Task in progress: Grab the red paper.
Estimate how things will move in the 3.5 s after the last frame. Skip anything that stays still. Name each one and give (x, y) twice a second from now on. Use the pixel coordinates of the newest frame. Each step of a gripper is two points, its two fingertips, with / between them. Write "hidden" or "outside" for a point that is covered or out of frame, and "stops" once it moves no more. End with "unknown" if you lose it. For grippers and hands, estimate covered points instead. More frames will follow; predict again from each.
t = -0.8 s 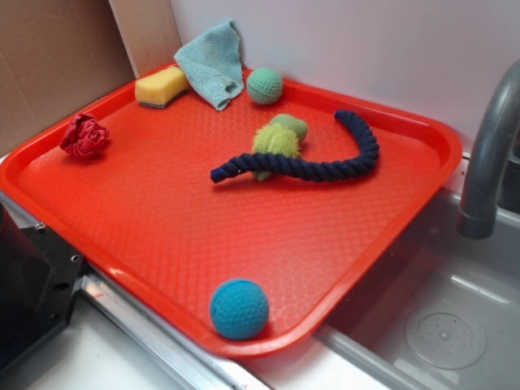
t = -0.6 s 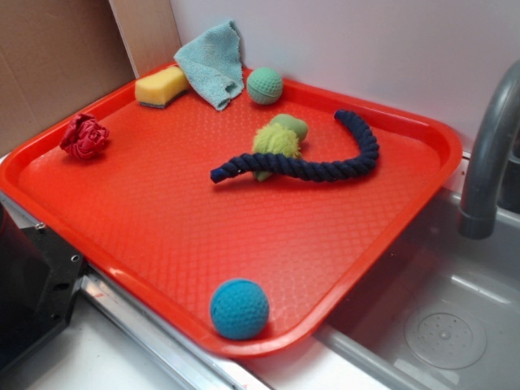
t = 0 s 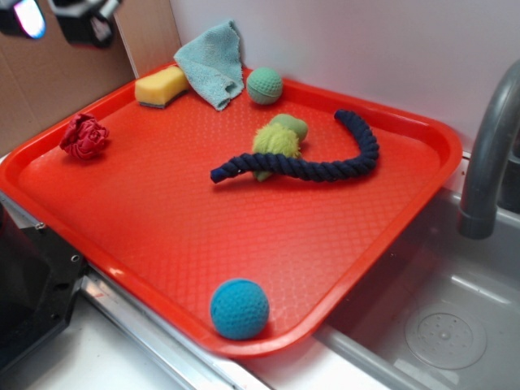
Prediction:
crumpled red paper: (84, 136) (84, 136) (84, 136) (84, 136) (116, 125) (160, 113) (112, 82) (55, 54)
robot's right gripper: (41, 45)/(96, 52) (37, 110)/(93, 115) (34, 127)/(86, 131) (66, 143)/(115, 149) (95, 137)/(136, 146) (158, 118)/(195, 128) (132, 108)/(171, 115) (45, 52)/(89, 59)

